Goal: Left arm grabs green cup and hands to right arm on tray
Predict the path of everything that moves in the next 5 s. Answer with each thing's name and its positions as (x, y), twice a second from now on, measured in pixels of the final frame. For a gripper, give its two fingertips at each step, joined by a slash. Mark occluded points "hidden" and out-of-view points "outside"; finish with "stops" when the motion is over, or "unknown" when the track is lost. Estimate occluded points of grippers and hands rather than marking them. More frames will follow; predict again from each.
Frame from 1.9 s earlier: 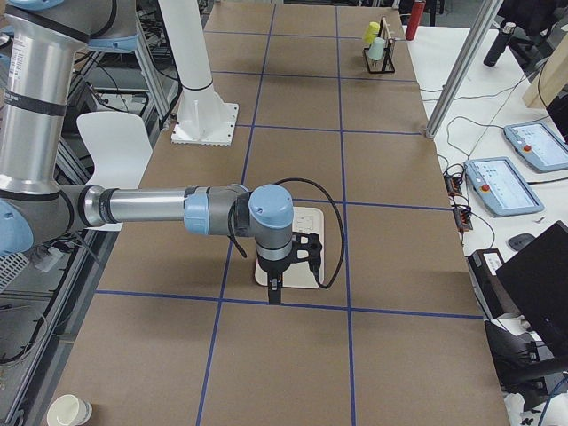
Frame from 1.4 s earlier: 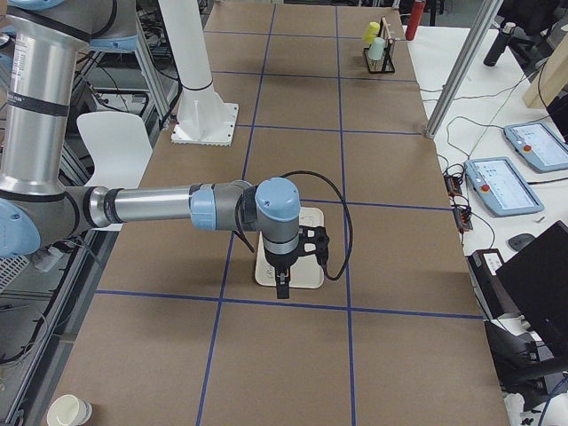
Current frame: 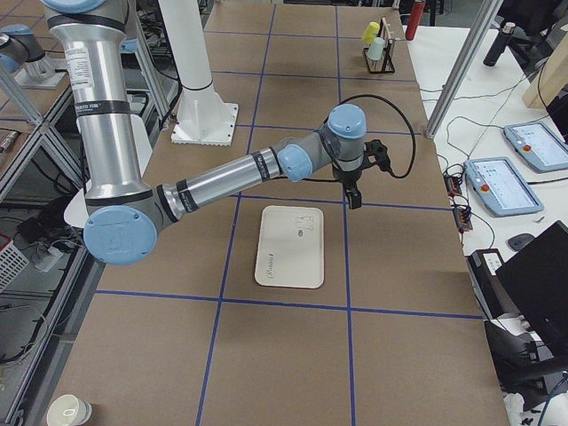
pale green cup: (376, 49) (376, 49) (376, 49) (376, 49) (376, 49) (376, 49) (376, 49) (376, 49) (377, 47) (379, 26) (378, 9)
robot's left gripper: outside/(359, 3) (373, 10)/(372, 19) (380, 26)/(380, 36) (382, 35)/(381, 45) (380, 39)/(379, 49) (379, 40)/(377, 50) (379, 40)/(377, 50) (378, 42)/(377, 50) (379, 40)/(377, 47) (381, 23)/(380, 28) (382, 2)/(383, 4)
robot's right gripper: (342, 183)/(352, 207) (346, 167)/(355, 189) stops

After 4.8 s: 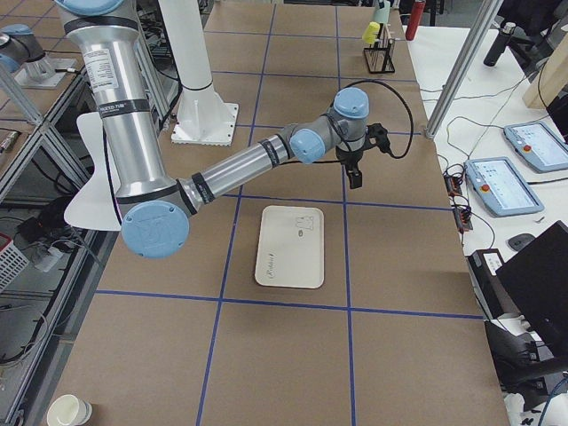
pale green cup: (381, 12) (375, 5) (370, 8) (365, 12) (361, 16) (338, 22) (313, 29) (306, 25) stops
robot's left gripper: (383, 7)/(383, 10) (377, 0)/(378, 2) outside (367, 6)/(369, 1) (353, 25)/(355, 18) (325, 40)/(327, 32) (309, 36)/(314, 25) (304, 28)/(310, 15) stops
robot's right gripper: (344, 165)/(353, 187) (345, 154)/(352, 176) (348, 125)/(348, 148) (343, 87)/(336, 112) (334, 71)/(327, 96) (323, 45)/(317, 70) (307, 22)/(302, 48) (297, 16)/(293, 40) stops

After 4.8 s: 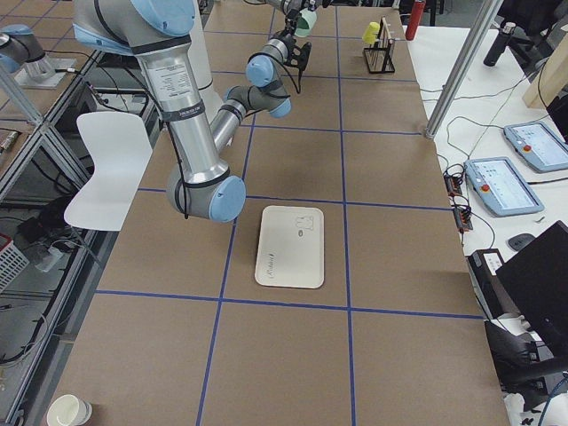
robot's right gripper: (300, 15)/(295, 39) (300, 13)/(295, 37) (302, 12)/(297, 36) (306, 10)/(300, 32) (306, 9)/(301, 31) (307, 10)/(301, 31) (308, 12)/(303, 30) (308, 14)/(304, 29) (307, 16)/(304, 29) stops

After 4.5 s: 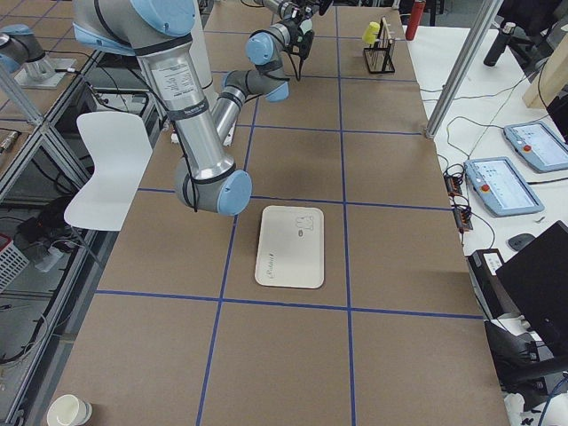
pale green cup: (304, 26) (305, 28) (307, 30) (311, 36) (322, 58) (327, 88) (327, 127) (317, 161) (309, 188) (306, 206) (303, 223)
robot's left gripper: (298, 35)/(305, 23) (298, 35)/(305, 23) (294, 36)/(301, 20) (294, 40)/(299, 24) (295, 40)/(300, 25) (311, 41)/(314, 29) (329, 41)/(330, 35) (343, 33)/(341, 34) (342, 16)/(336, 22) outside/(327, 7) outside
robot's right gripper: (305, 18)/(303, 26) (304, 18)/(303, 25) (305, 23)/(304, 25) (309, 24)/(309, 25) (325, 46)/(324, 47) (338, 79)/(337, 80) (335, 117)/(335, 118) (318, 158)/(318, 159) (305, 186)/(305, 187) (305, 209)/(305, 210) (303, 216)/(303, 217)

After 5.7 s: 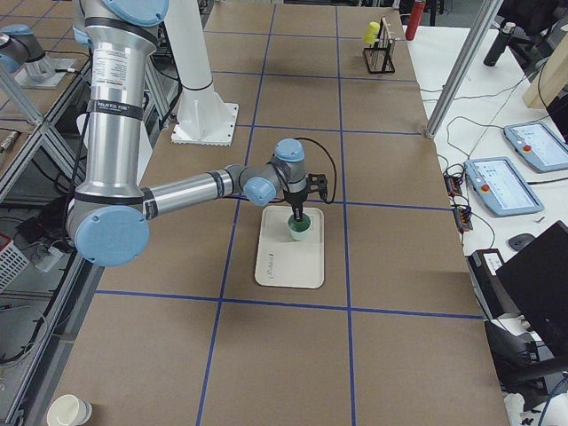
robot's right gripper: (300, 219)/(300, 221) (300, 206)/(301, 220) (304, 196)/(310, 216) (303, 240)/(312, 267) (287, 278)/(291, 311) (283, 283)/(286, 316) stops

